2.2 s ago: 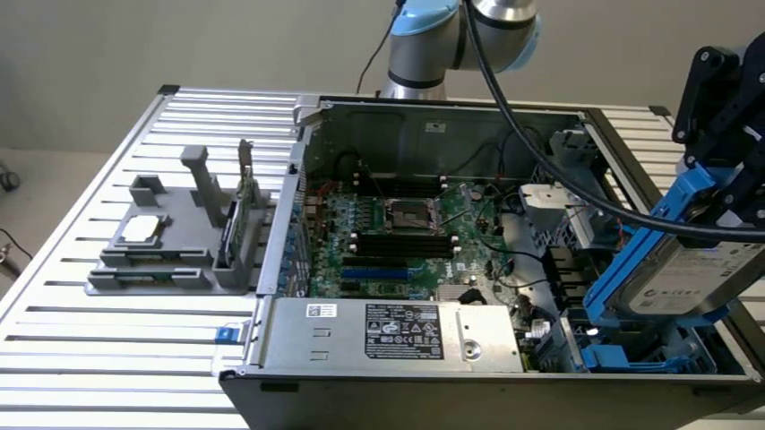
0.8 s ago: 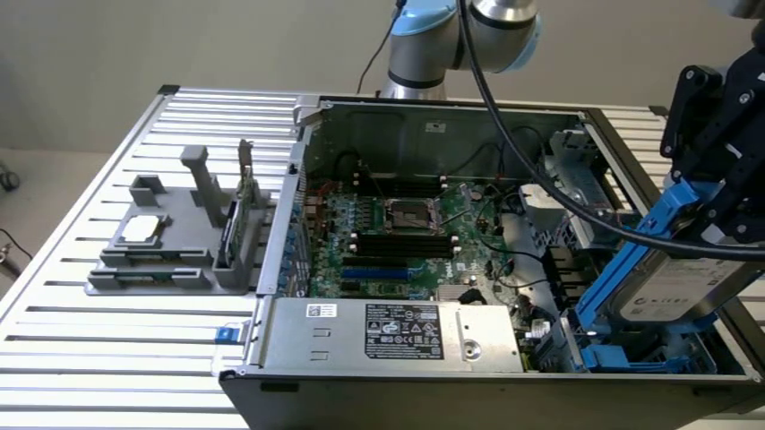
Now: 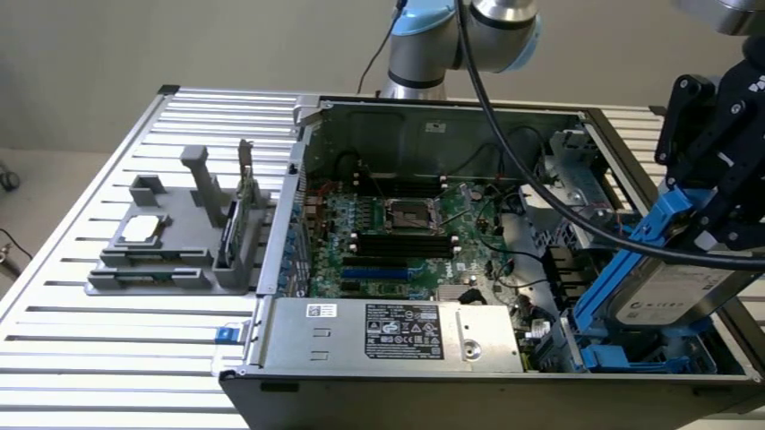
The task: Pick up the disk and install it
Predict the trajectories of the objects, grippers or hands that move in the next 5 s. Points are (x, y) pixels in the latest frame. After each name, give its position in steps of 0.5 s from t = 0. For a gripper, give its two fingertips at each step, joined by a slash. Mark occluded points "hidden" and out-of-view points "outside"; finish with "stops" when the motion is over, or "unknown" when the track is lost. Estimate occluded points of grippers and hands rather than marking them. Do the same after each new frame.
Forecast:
hard disk in blue caddy: (673, 263) (671, 265) (669, 267) (667, 269) (665, 271) (665, 272) (662, 274) stops
gripper: (664, 246)/(682, 272) (662, 248)/(680, 274) (660, 250)/(678, 276) (658, 252)/(676, 278) (655, 255)/(672, 281) (653, 257)/(670, 283) (651, 259)/(667, 285) stops

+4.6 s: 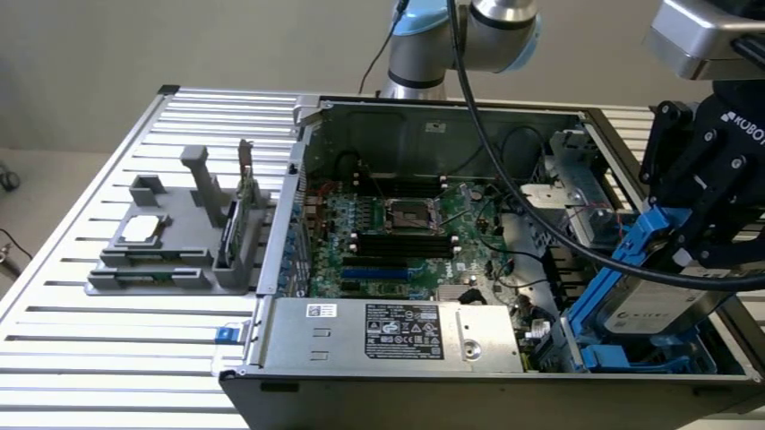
hard disk in blue caddy: (660, 275) (659, 276) (657, 278) (654, 282) (643, 298) (614, 337) (604, 352) stops
gripper: (647, 259)/(663, 284) (646, 259)/(662, 285) (644, 262)/(659, 287) (641, 266)/(656, 291) (639, 269)/(653, 294) (634, 266)/(654, 301) (633, 268)/(653, 302) (636, 267)/(655, 301) (646, 273)/(659, 296) (654, 283)/(656, 286) (654, 283)/(656, 286)

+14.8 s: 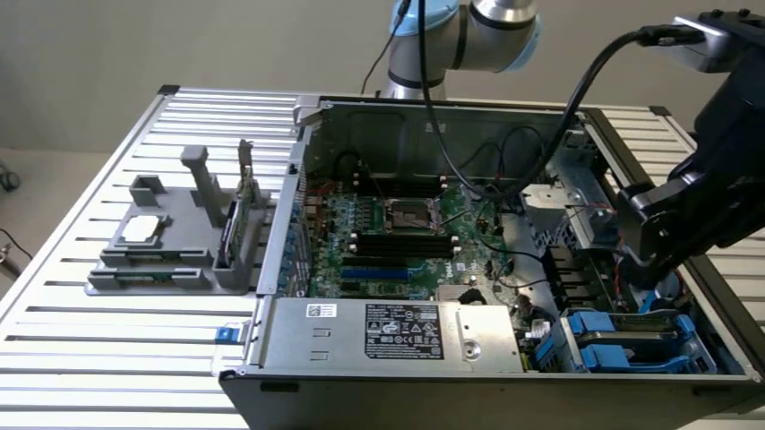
gripper: (654, 282)/(635, 286) (655, 283)/(636, 285) (668, 283)/(648, 285) (681, 284)/(662, 286) (696, 284)/(676, 286) (708, 285)/(688, 286) (712, 286)/(692, 287) (708, 290)/(687, 289) (703, 294)/(681, 292) (700, 298)/(678, 293) (697, 301)/(674, 295)

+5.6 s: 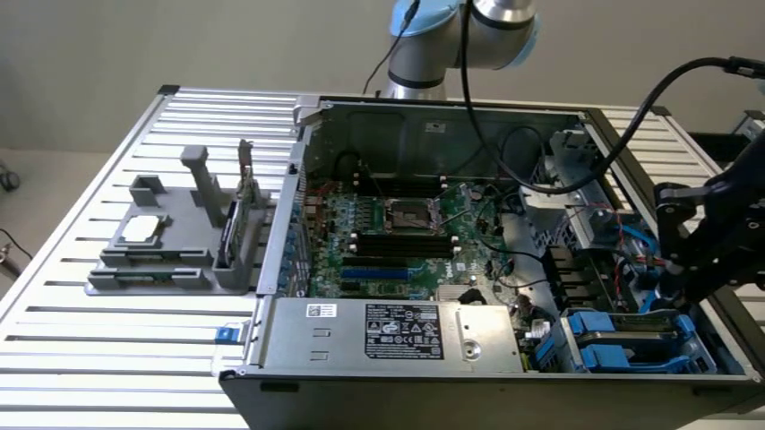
gripper: (694, 304)/(671, 296) (691, 306)/(669, 297) (689, 309)/(666, 298) (687, 311)/(665, 299) (689, 312)/(667, 300) (692, 317)/(670, 304) (695, 322)/(673, 309) (697, 327)/(675, 313) (692, 319)/(671, 305) stops

